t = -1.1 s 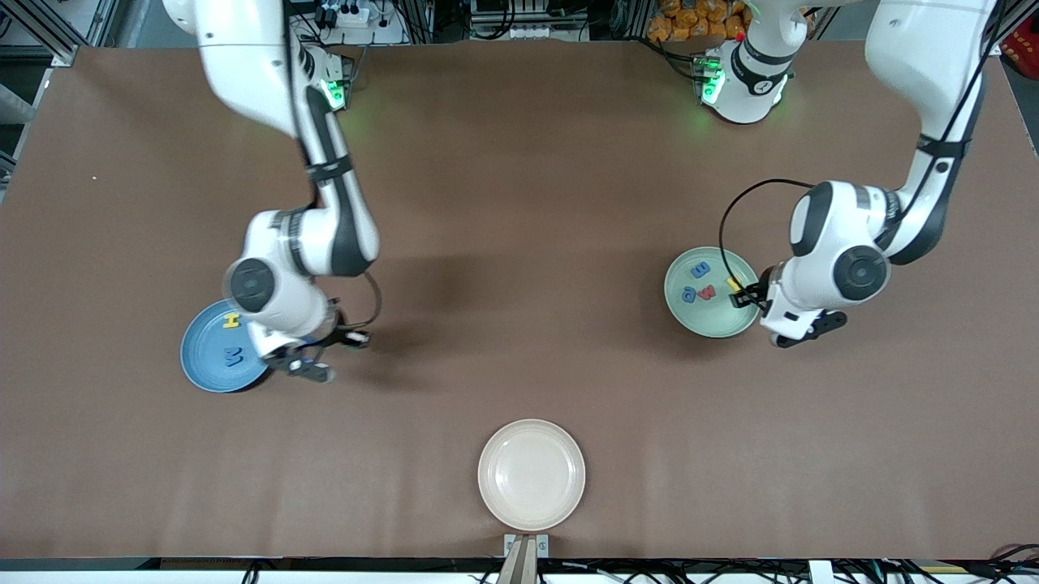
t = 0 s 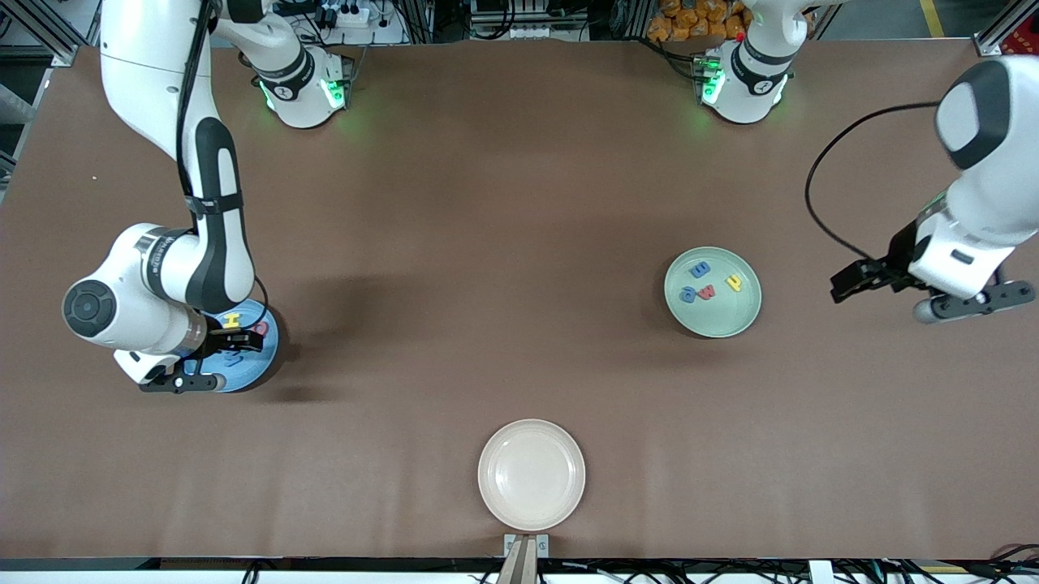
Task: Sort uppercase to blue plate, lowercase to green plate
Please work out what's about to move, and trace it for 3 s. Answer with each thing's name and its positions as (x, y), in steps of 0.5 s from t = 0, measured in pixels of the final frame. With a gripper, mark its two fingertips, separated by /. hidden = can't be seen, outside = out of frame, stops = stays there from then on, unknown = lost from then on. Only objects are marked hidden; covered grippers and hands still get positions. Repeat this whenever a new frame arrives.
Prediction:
robot's left gripper: (837, 299)/(890, 288) (884, 262)/(945, 249) (911, 223)/(979, 214) (909, 215)/(978, 207) stops
robot's right gripper: (223, 348)/(258, 347) (203, 353)/(250, 350) (214, 351)/(259, 347) (204, 325)/(254, 323) (170, 287)/(225, 285) (62, 236)/(131, 232) (39, 202)/(113, 198)

